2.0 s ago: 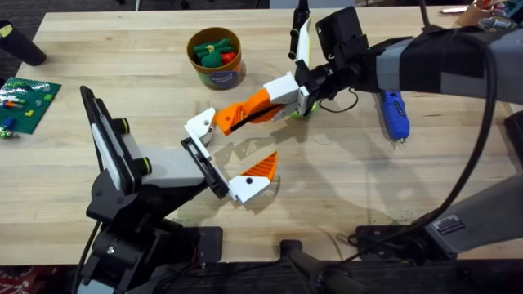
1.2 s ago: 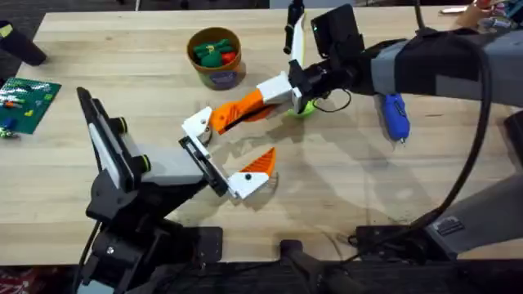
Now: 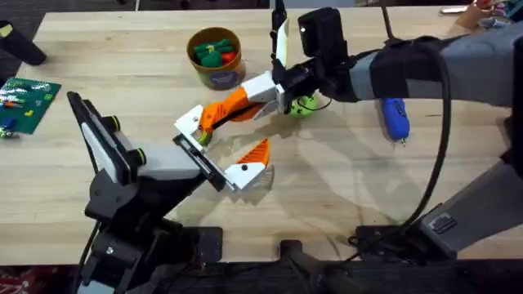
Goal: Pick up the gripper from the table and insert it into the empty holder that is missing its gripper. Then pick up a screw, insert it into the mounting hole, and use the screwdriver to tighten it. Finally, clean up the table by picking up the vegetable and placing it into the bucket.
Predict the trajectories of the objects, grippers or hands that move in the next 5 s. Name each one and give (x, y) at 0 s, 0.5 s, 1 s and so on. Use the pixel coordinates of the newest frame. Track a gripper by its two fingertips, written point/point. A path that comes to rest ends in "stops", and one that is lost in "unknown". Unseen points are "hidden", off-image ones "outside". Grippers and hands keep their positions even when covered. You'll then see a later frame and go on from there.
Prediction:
orange gripper finger: (217, 114) (219, 118) (220, 119) (224, 124) (230, 128) stops
left gripper: (208, 114)/(268, 137) (242, 111)/(274, 145) (243, 112)/(274, 147) (247, 118)/(278, 153) (255, 122)/(282, 164) stops
right gripper: (220, 114)/(226, 121) (215, 119)/(221, 127) (214, 119)/(222, 128) (213, 117)/(227, 130) (216, 110)/(237, 132) (236, 103)/(250, 131) (247, 114)/(253, 137) (252, 120)/(253, 136) (249, 125)/(253, 134) (242, 132)/(246, 137) (241, 132)/(245, 138)

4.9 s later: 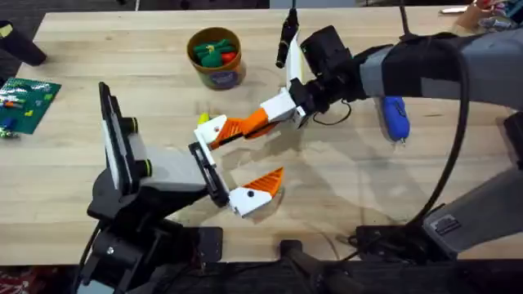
left gripper: (257, 124)/(284, 167) (255, 123)/(283, 165) (255, 123)/(283, 164) (254, 122)/(282, 164) (253, 122)/(282, 163) (253, 122)/(281, 162) (248, 118)/(279, 155) (248, 118)/(278, 155) (248, 118)/(278, 155) (251, 121)/(280, 160) (255, 123)/(283, 167)
right gripper: (241, 132)/(245, 138) (239, 130)/(243, 136) (237, 129)/(242, 136) (235, 128)/(241, 135) (234, 127)/(240, 135) (233, 126)/(239, 135) (228, 123)/(235, 131) (226, 123)/(233, 132) (223, 121)/(234, 134) (222, 119)/(236, 136) (227, 111)/(247, 131)

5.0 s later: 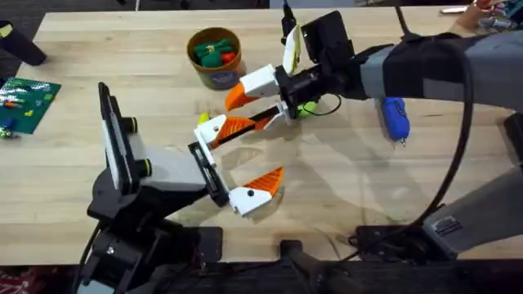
right gripper: (227, 111)/(247, 131) (247, 120)/(271, 133) (267, 123)/(296, 128) (285, 128)/(308, 124) (279, 134)/(300, 125) (281, 128)/(300, 121) (281, 126)/(299, 119) (283, 125)/(298, 118) (289, 119)/(298, 115) (292, 115)/(298, 112) (294, 112)/(298, 110)

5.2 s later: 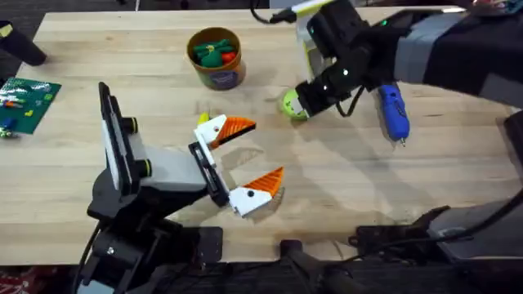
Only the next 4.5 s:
right gripper: (294, 111)/(298, 109) (296, 91)/(300, 89) (284, 78)/(288, 77) (240, 90)/(244, 88) (212, 114)/(216, 112) (209, 126)/(213, 124) (211, 129)/(215, 127) stops

